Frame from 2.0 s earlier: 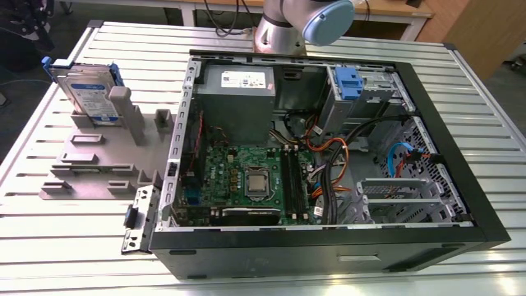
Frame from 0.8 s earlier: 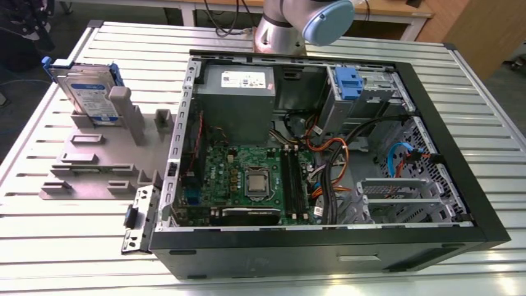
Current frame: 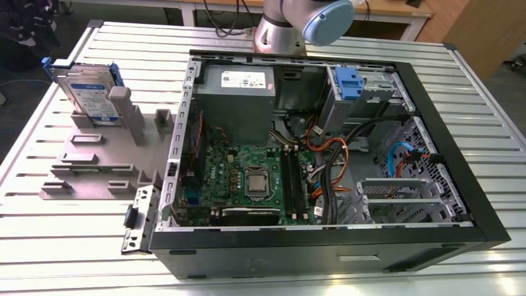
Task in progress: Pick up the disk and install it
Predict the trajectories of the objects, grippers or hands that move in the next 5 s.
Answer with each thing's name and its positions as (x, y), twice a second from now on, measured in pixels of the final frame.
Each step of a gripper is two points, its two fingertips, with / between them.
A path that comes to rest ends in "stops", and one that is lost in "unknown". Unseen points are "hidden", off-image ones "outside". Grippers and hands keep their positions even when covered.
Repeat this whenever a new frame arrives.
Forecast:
gripper: (55, 48)/(46, 56) (60, 48)/(45, 62) (62, 49)/(46, 65) (64, 51)/(50, 67) (66, 53)/(52, 69) (66, 55)/(54, 72) (66, 58)/(56, 74) stops

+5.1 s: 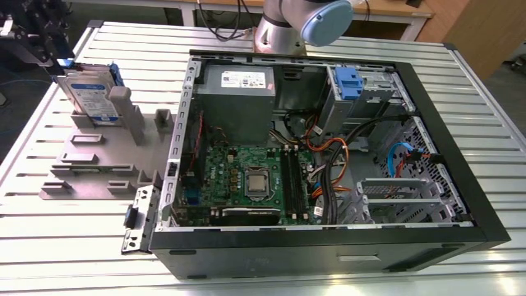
gripper: (69, 59)/(59, 75) (71, 59)/(60, 75) (71, 59)/(60, 75) (72, 58)/(58, 78) (72, 62)/(59, 82) (74, 65)/(60, 85) (74, 66)/(60, 86) (74, 66)/(61, 87) (75, 67)/(62, 88) (75, 71)/(65, 88) (76, 72)/(66, 89)

